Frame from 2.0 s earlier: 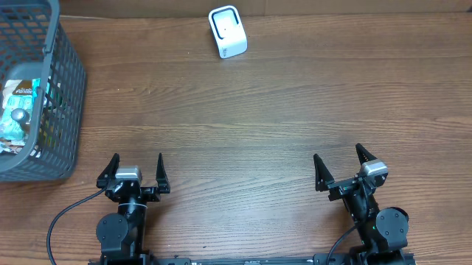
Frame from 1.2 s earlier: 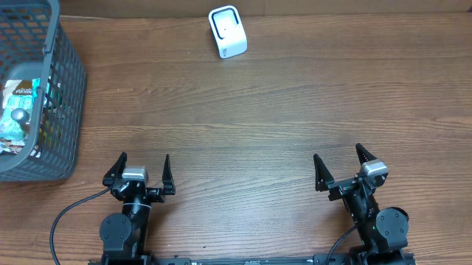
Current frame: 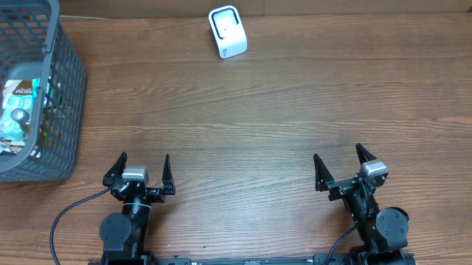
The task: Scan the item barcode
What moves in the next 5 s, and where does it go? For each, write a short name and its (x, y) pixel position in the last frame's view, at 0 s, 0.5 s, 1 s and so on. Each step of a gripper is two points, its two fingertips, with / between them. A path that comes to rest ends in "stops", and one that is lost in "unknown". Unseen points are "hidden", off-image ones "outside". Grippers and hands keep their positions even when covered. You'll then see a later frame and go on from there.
robot's left gripper: (126, 154)/(166, 155) (123, 150)/(164, 151) (103, 148)/(150, 148) (68, 103)/(128, 106) (84, 47)/(136, 51) outside/(44, 49) outside/(6, 90) outside/(25, 106) (12, 127)/(43, 110) (29, 125)/(46, 115) (23, 117)/(34, 111)

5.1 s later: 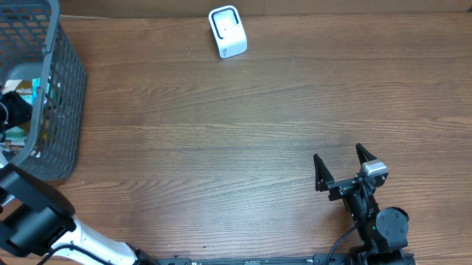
yellow bottle with silver cap: (28, 122) hidden hidden (185, 78) (257, 107) (283, 123) (283, 126) (283, 130) stops
robot's left gripper: (19, 114)/(31, 108) outside (28, 30)/(44, 25) (176, 61)/(190, 60) (256, 97)/(268, 97) (275, 110)/(287, 109) (276, 111)/(288, 110) (276, 117)/(288, 116) (268, 122)/(302, 122) (265, 84)/(305, 87) (105, 2)/outside

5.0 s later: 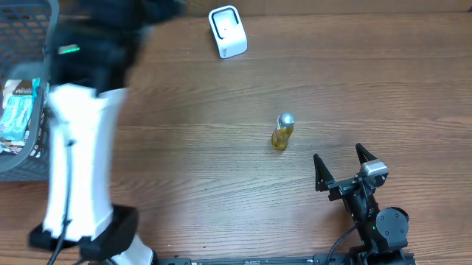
small teal tissue pack: (41, 90) (41, 90) (41, 90) (41, 90) hidden hidden hidden hidden hidden (136, 79) (174, 102)
jar with green lid: hidden hidden (52, 97) (52, 97) (52, 97) (52, 97) (52, 97) (49, 96) hidden (153, 52) (178, 70)
robot's left gripper: (105, 2)/outside outside outside/(14, 60) (11, 98)/(45, 79) (28, 103)/(60, 88) (40, 109)/(67, 95) (42, 104)/(63, 94) (40, 102)/(58, 93) outside (64, 36)/(93, 30) (198, 83)/(223, 83)

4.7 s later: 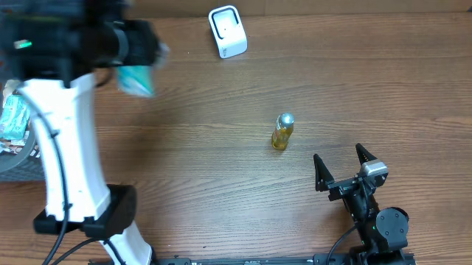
small teal tissue pack: (136, 79) (199, 117) (263, 154) stops
jar with green lid: (153, 52) (194, 83) (235, 114) (237, 121) (240, 126) stops
robot's left gripper: (134, 50)/(161, 48) (216, 108)/(239, 110) (225, 108)/(246, 108) (228, 117)/(247, 115) (231, 122)/(250, 120) (224, 123)/(259, 122) (147, 24)/(191, 19) outside/(13, 19) outside/(5, 77) (11, 126)/(49, 118) (5, 114)/(44, 110)

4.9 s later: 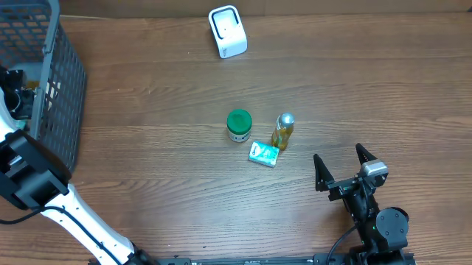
long teal packet: (16, 118) (16, 118) (16, 118) (16, 112) (30, 95) (61, 69) (109, 57) (169, 93) (187, 120) (186, 128) (183, 129)
brown and cream snack pouch: (25, 118) (25, 118) (25, 118) (25, 113) (43, 98) (80, 75) (129, 66) (173, 104) (180, 128) (176, 132) (176, 133)
robot's left gripper: (8, 118)/(47, 114) outside/(37, 105) (11, 117)/(46, 115) (21, 118)/(35, 115) outside/(5, 79) outside (117, 56)/(122, 56) (178, 102)/(182, 103) (177, 119)/(183, 120) (174, 122)/(193, 127) (170, 111)/(206, 115)

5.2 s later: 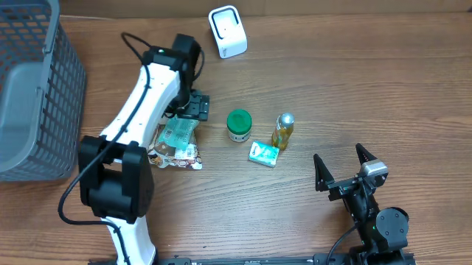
long teal packet: (181, 129) (182, 130) (181, 132) (178, 129) (176, 130) (175, 130) (173, 130) (172, 130) (164, 131) (163, 132) (174, 131)
robot's left gripper: (163, 115)/(199, 118) (167, 127)/(196, 131) (171, 132)/(190, 134) (162, 128)/(184, 128) (154, 126)/(183, 126) (156, 128)/(182, 127) (161, 131)/(179, 131) (173, 129)/(174, 129) (159, 133)/(159, 133) (159, 133)/(159, 133) (177, 133)/(177, 133)

